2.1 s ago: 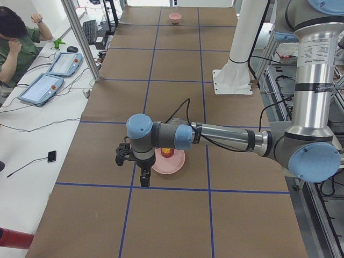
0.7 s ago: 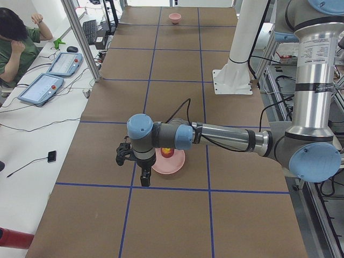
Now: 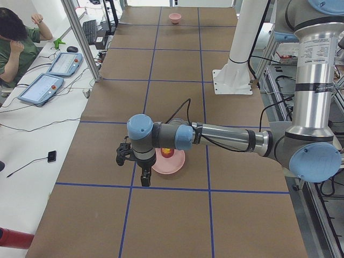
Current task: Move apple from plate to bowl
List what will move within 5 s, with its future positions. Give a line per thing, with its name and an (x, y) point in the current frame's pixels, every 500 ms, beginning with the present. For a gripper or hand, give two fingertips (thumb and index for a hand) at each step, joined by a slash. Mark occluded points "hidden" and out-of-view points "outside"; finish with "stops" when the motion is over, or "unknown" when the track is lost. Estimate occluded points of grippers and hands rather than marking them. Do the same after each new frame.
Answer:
robot's left gripper: (148, 184)/(151, 166) (148, 183)/(151, 165) (147, 182)/(150, 163) (147, 176)/(150, 158) (146, 165)/(149, 147) (149, 157)/(151, 140) (151, 150)/(152, 134) (151, 146)/(152, 130) (150, 144)/(152, 128) stops
robot's right gripper: (177, 9)/(178, 4) (177, 9)/(178, 4) (177, 9)/(177, 4) (177, 9)/(177, 4) (176, 8)/(177, 4) (176, 8)/(177, 4) (175, 8)/(176, 3) (173, 11)/(173, 6) (172, 15)/(173, 10) (174, 17)/(174, 13) (174, 19)/(175, 15)

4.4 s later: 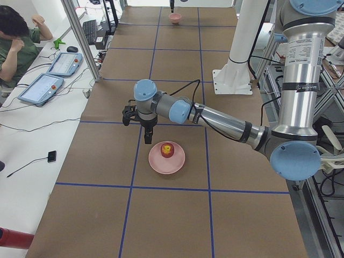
small pink bowl: (175, 18) (175, 19) (175, 19) (175, 19) (162, 20) (150, 21) (146, 31) (148, 49) (151, 67) (152, 72) (153, 74)
robot's right gripper: (173, 16)/(174, 12) (174, 19)/(175, 15) (175, 21)/(175, 17) (176, 21)/(176, 20) (170, 20)/(170, 20) (153, 19)/(153, 19) (145, 33)/(145, 33) (149, 55)/(149, 55) (152, 67)/(152, 67) (154, 72)/(154, 72) (155, 73)/(155, 73)

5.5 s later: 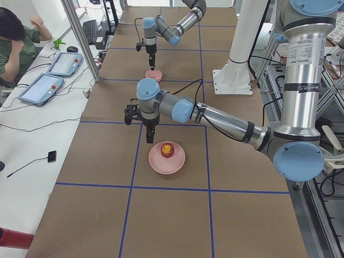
red and yellow apple: (167, 150) (167, 150) (167, 150) (167, 150) (167, 150) (167, 150) (167, 150) (167, 150) (167, 144) (167, 135) (167, 126)
hand on the left: (15, 41)/(18, 41) (16, 42)/(19, 43) (17, 43)/(20, 46) (18, 46)/(21, 49) (20, 49)/(23, 52) (23, 51)/(26, 54) (27, 53)/(30, 56) (30, 55)/(34, 58) (32, 56)/(35, 59) stops
hand on the right: (33, 23)/(31, 20) (29, 29)/(28, 28) (26, 34)/(26, 37) (25, 35)/(25, 39) (24, 36)/(24, 40) stops
robot's left gripper: (151, 142)/(153, 126) (154, 142)/(155, 126) (164, 148)/(164, 133) (162, 152)/(163, 138) (160, 150)/(161, 136) (162, 152)/(162, 138) (163, 154)/(164, 140) (165, 157)/(165, 143) (166, 158)/(167, 144) (168, 157)/(168, 144) (169, 143)/(169, 132)
robot's right gripper: (153, 71)/(154, 68) (144, 53)/(147, 50) (144, 42)/(147, 40) (145, 40)/(149, 38) stops

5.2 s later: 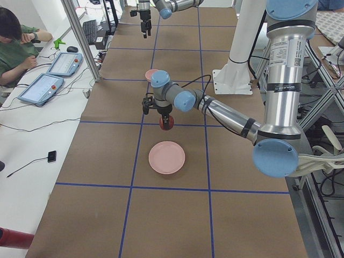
red and yellow apple: (167, 123) (160, 91) (157, 73) (156, 73) (155, 74) (152, 74) (147, 75) (142, 76) hidden hidden (147, 76)
small pink bowl: (154, 76) (154, 76) (154, 76) (154, 76) (154, 76) (153, 76) (149, 76) (146, 75) (146, 77) stops
hand on the left: (33, 56)/(37, 60) (33, 56)/(37, 60) (33, 56)/(37, 60) (34, 56)/(37, 60) (34, 56)/(37, 60) (35, 57)/(38, 60) (36, 57)/(39, 60) (37, 57)/(40, 60) (34, 58)/(37, 62) (39, 51)/(42, 55) (41, 49)/(45, 52)
hand on the right: (23, 38)/(22, 42) (24, 38)/(22, 42) (24, 38)/(22, 42) (23, 37)/(22, 41) (23, 37)/(22, 41) (25, 39)/(24, 43) (29, 46)/(29, 50) (34, 52)/(35, 56) (30, 54)/(32, 58) outside outside
robot's left gripper: (167, 130)/(167, 119) (159, 92)/(158, 82) (159, 75)/(156, 67) (153, 73)/(151, 65) (155, 76)/(152, 68) (155, 79)/(153, 72) (156, 78)/(153, 70) (154, 76)/(151, 67) (143, 90)/(144, 80) (135, 114)/(139, 103) (131, 157)/(138, 142)
robot's right gripper: (146, 40)/(150, 38) (147, 36)/(150, 34) (150, 30)/(151, 27) (154, 23)/(153, 19) (158, 21)/(158, 16) (158, 20)/(158, 16) (158, 20)/(157, 15) (160, 19)/(159, 15) (160, 18)/(160, 14) (162, 14)/(163, 10) (165, 11)/(166, 7)

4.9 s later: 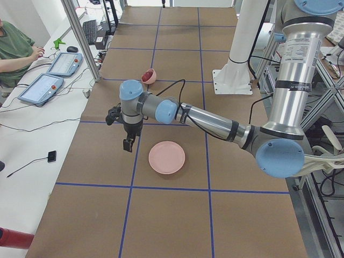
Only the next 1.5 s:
robot's left gripper: (130, 151)/(138, 136) (140, 184)/(146, 165) (144, 198)/(149, 178) (143, 200)/(146, 180)
robot's right gripper: (165, 11)/(165, 7) (169, 10)/(169, 6) (170, 10)/(171, 6) (172, 8)/(173, 5)

